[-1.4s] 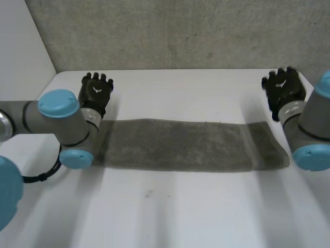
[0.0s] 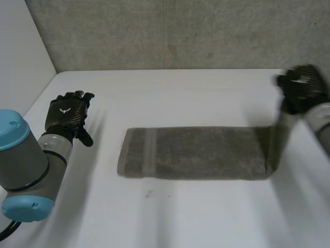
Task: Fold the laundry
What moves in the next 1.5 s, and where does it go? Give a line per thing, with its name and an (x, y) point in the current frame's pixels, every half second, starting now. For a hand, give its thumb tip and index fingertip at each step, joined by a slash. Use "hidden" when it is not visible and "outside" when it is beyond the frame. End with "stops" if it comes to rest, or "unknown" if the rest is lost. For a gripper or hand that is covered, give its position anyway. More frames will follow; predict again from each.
gray towel: (207, 151) (177, 151) (165, 152) (157, 153)
left robot hand: (90, 144)/(93, 95) (92, 146)/(95, 97) (94, 145)/(97, 95) (96, 143)/(99, 93)
right robot hand: (284, 110)/(276, 81) (188, 151)/(162, 114) (163, 163)/(135, 124) (154, 169)/(129, 128)

